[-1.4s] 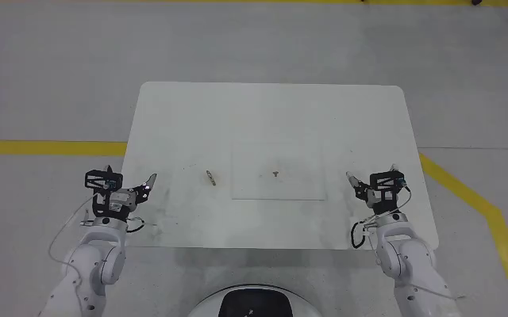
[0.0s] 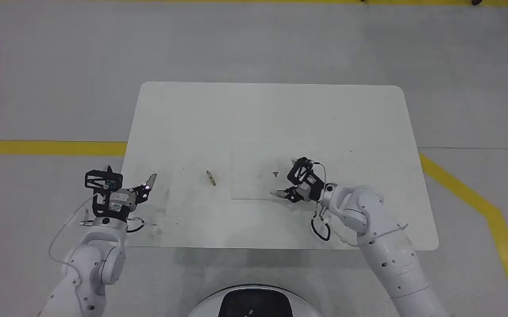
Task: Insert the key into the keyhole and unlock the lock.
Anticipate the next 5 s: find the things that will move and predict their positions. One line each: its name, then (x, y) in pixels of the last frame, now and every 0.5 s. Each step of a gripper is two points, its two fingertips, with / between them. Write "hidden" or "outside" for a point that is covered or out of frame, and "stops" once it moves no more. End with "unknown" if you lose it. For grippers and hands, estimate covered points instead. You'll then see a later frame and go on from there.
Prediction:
small silver key: (275, 174) (278, 170) (280, 167) (282, 163) (278, 163) (274, 163) (273, 163) (265, 166) (253, 171) (240, 177) (239, 178)
robot's left gripper: (105, 168)/(158, 176) (105, 168)/(158, 176) (106, 168)/(158, 176) (105, 168)/(158, 176) (105, 168)/(158, 176) (137, 172)/(182, 189) (162, 176)/(193, 195) (201, 173)/(217, 191) (219, 173)/(226, 188) (231, 174)/(237, 182) (234, 176)/(238, 181)
robot's right gripper: (270, 195)/(293, 162) (267, 181)/(277, 166) (275, 172)/(275, 172) (280, 161)/(280, 160) (286, 165)/(286, 165) (280, 163)/(280, 162) (277, 158)/(277, 158) (264, 165)/(264, 165) (248, 167)/(248, 167) (243, 171)/(243, 171) (241, 174)/(241, 173)

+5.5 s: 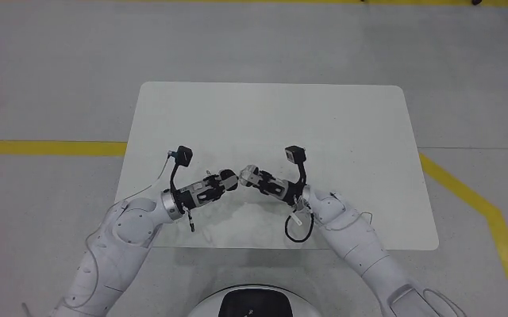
small silver key: (238, 178) (238, 175) (240, 184) (242, 192) (243, 194) (262, 172) (278, 162) stops
robot's left gripper: (238, 177)/(238, 177) (234, 175)/(234, 176) (235, 190)/(235, 190) (239, 193)/(239, 193) (239, 193)/(240, 193) (213, 174)/(228, 195) (177, 166)/(195, 187) (178, 162)/(208, 194) (183, 170)/(224, 183) (201, 171)/(214, 173) (202, 169)/(216, 172)
robot's right gripper: (242, 172)/(242, 172) (247, 182)/(246, 181) (256, 197)/(253, 181) (243, 195)/(243, 191) (243, 193)/(243, 193) (260, 173)/(260, 173) (283, 160)/(283, 160) stops

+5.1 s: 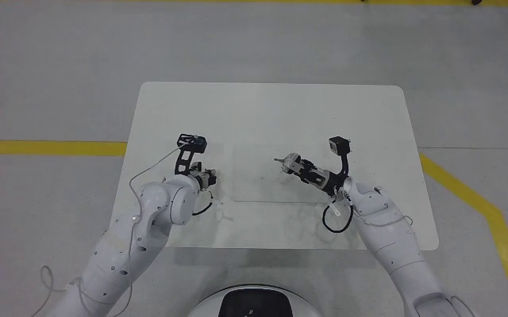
small silver key: (280, 160) (280, 160) (280, 160) (280, 160) (280, 160) (280, 160) (280, 160) (279, 148) (278, 134) (271, 124) (254, 130)
brass padlock: hidden hidden hidden hidden hidden (225, 186) (226, 188) (230, 179) (235, 169) (240, 162) (244, 162)
robot's left gripper: (199, 169)/(217, 172) (209, 168)/(210, 168) (208, 169)/(216, 171) (207, 173)/(218, 177) (209, 176)/(209, 176) (221, 178)/(221, 178) (222, 187)/(222, 187) (230, 154)/(230, 154) (235, 145)/(235, 145) (238, 159)/(238, 158) (242, 160)/(242, 159)
robot's right gripper: (283, 160)/(283, 160) (283, 160)/(283, 160) (283, 160)/(283, 160) (283, 160)/(283, 160) (283, 160)/(283, 160) (283, 160)/(283, 160) (283, 160)/(283, 160) (284, 139)/(284, 139) (288, 134)/(288, 134) (274, 124)/(274, 124) (258, 130)/(258, 130)

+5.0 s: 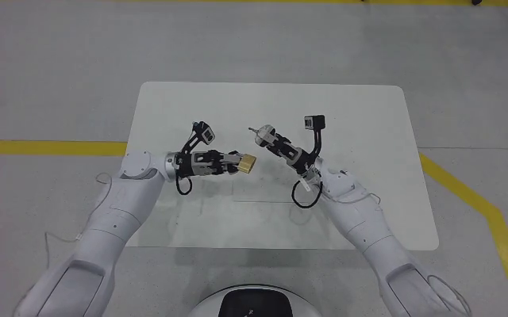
small silver key: (254, 130) (248, 141) (242, 155) (259, 144) (266, 146) (263, 159) (260, 171) (252, 183) stops
brass padlock: (244, 162) (240, 158) (231, 160) (223, 154) (225, 157) (232, 163) (240, 170) (240, 170) (242, 176) stops
robot's left gripper: (242, 160)/(242, 159) (239, 154)/(239, 154) (236, 152)/(236, 152) (229, 149)/(229, 149) (227, 150)/(227, 149) (243, 162)/(243, 162) (245, 167)/(245, 166) (244, 168)/(244, 168) (246, 174)/(246, 173) (247, 177)/(247, 176) (248, 178)/(248, 178)
robot's right gripper: (258, 130)/(258, 130) (253, 140)/(252, 140) (244, 154)/(244, 154) (268, 143)/(268, 143) (272, 141)/(272, 141) (266, 159)/(266, 159) (261, 173)/(261, 172) (253, 185)/(253, 185) stops

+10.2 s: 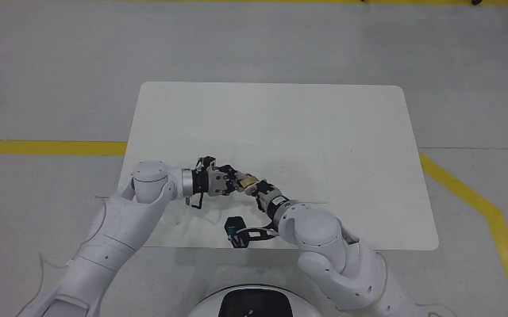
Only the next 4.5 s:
small silver key: (251, 186) (247, 178) (241, 170) (237, 167) (238, 170) (236, 169) (234, 168) (235, 165) (238, 162) (240, 158)
brass padlock: (246, 180) (242, 171) (235, 162) (231, 158) (232, 159) (231, 159) (229, 157) (229, 155) (230, 153) (232, 151)
robot's left gripper: (251, 179)/(251, 179) (249, 175)/(249, 174) (239, 155)/(239, 154) (234, 151)/(234, 150) (235, 153)/(235, 153) (237, 155)/(237, 154) (236, 152)/(235, 152) (231, 148)/(231, 147) (231, 140)/(231, 140) (234, 143)/(234, 143)
robot's right gripper: (252, 188)/(251, 184) (260, 189)/(256, 174) (263, 207)/(261, 159) (248, 218)/(249, 174) (245, 188)/(245, 187) (241, 180)/(241, 179) (243, 173)/(243, 172) (257, 206)/(266, 154) (247, 190)/(260, 142) (241, 174)/(247, 147)

